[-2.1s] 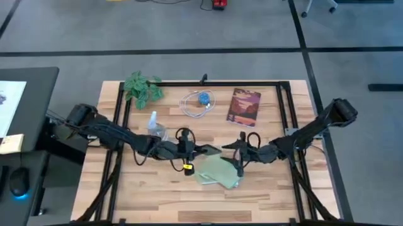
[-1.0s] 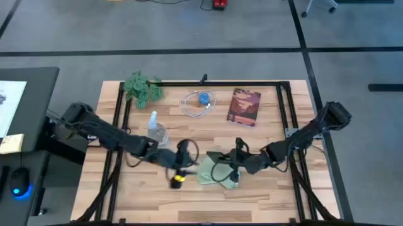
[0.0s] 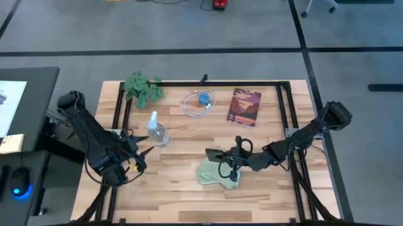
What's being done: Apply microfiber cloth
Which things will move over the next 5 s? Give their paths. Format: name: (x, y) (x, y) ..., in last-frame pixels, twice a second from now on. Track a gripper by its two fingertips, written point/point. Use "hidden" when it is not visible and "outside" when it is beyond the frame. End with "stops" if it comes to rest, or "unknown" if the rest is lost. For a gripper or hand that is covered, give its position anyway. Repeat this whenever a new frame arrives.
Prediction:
clear spray bottle: (157, 130) (157, 130) (158, 130) (162, 140) (170, 173) (172, 172) (173, 171) (174, 170) (178, 172) (181, 172) (185, 171)
left gripper: (149, 136)/(154, 146) (148, 127)/(157, 135) (151, 122)/(163, 127) (158, 131)/(167, 136) (167, 160)/(174, 169) (168, 160)/(174, 173) (168, 161)/(173, 176) (169, 162)/(173, 179) (172, 162)/(174, 180) (175, 163)/(175, 180) (178, 164)/(177, 182)

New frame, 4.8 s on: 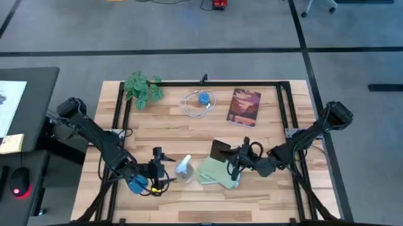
clear spray bottle: (184, 170) (188, 171) (188, 171) (189, 179) (193, 181) (197, 182) (198, 183) stops
left gripper: (176, 161)/(177, 179) (181, 169)/(177, 187) (187, 166)/(187, 186) (186, 172)/(183, 190) (188, 168)/(186, 186) (194, 167)/(191, 185) (198, 170)/(192, 188) (203, 175)/(200, 193) (205, 174)/(202, 193) stops

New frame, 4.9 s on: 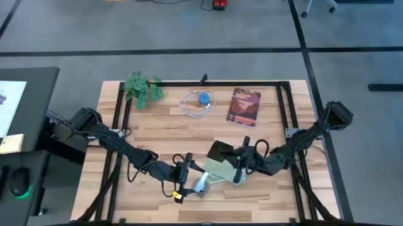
clear spray bottle: (201, 185) (201, 183) (202, 180) (195, 171) (193, 167) (196, 166) (197, 161) (199, 158) (198, 158) (191, 147) (175, 119)
left gripper: (206, 172)/(203, 191) (205, 171)/(203, 190) (202, 173)/(203, 184) (192, 164)/(193, 176) (188, 159)/(191, 170) (192, 158)/(194, 166) (190, 155)/(194, 159) (192, 160)/(193, 166) (196, 146)/(200, 161) (185, 140)/(190, 149) (165, 127)/(167, 131)

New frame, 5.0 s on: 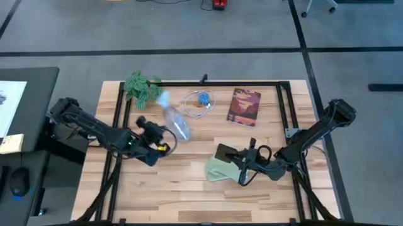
black smartphone: (226, 154) (227, 154) (228, 154) (230, 155) (232, 156) (232, 154) (218, 162) (210, 166) (210, 163) stops
clear spray bottle: (175, 119) (170, 119) (166, 119) stops
green microfiber cloth: (225, 168) (225, 168) (225, 168) (224, 166) (224, 165) (222, 164) (213, 167) (206, 168) (203, 167) stops
left gripper: (165, 127)/(167, 131) (183, 144)/(184, 151) (200, 162)/(201, 170) (210, 167)/(209, 177) (213, 166)/(212, 175) (208, 166)/(208, 172) (201, 170)/(201, 174) (195, 171)/(195, 176) (190, 169)/(191, 175) (183, 173)/(185, 179) (181, 176)/(184, 184)
right gripper: (225, 154)/(225, 157) (226, 154)/(226, 157) (227, 154)/(227, 157) (230, 155)/(230, 159) (233, 156)/(232, 159) (232, 154)/(232, 157) (219, 162)/(219, 165) (211, 165)/(210, 168) (209, 163)/(208, 166) stops

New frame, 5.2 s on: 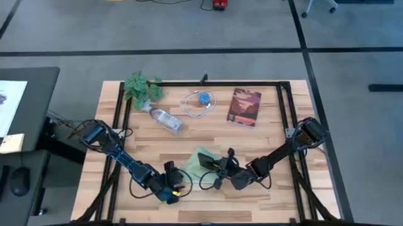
black smartphone: (208, 162) (207, 161) (207, 161) (207, 161) (207, 161) (206, 161) (205, 159) (203, 157) (202, 156) stops
green microfiber cloth: (200, 167) (203, 167) (201, 169) (194, 172) (192, 172) (195, 171) (198, 170) (199, 171) stops
left gripper: (181, 176)/(185, 186) (185, 172)/(188, 179) (179, 168)/(181, 171) (167, 165)/(171, 174) (164, 166)/(174, 182) (172, 163)/(183, 177) (184, 166)/(191, 174) (191, 169)/(196, 172) (194, 167)/(198, 169) (196, 164)/(200, 166) (197, 164)/(201, 166)
right gripper: (207, 162)/(206, 164) (206, 161)/(205, 164) (206, 161)/(205, 164) (206, 161)/(205, 164) (206, 161)/(205, 163) (206, 161)/(204, 163) (205, 159)/(203, 162) (203, 158)/(202, 160) (202, 157)/(201, 160) stops

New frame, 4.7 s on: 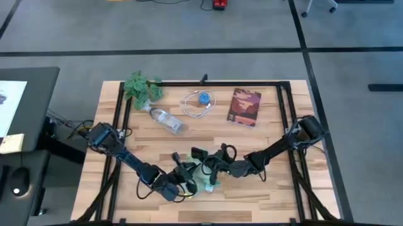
green microfiber cloth: (201, 172) (201, 172) (201, 172) (198, 170) (195, 170) (197, 171) (198, 171) (199, 169) (198, 167) stops
left gripper: (196, 163)/(201, 164) (198, 165)/(202, 167) (196, 164)/(199, 165) (189, 157)/(193, 157) (187, 165)/(191, 165) (190, 168)/(194, 169) (195, 161)/(199, 163) (197, 159)/(201, 161) (196, 160)/(200, 162) (197, 155)/(201, 158) (198, 158)/(202, 161)

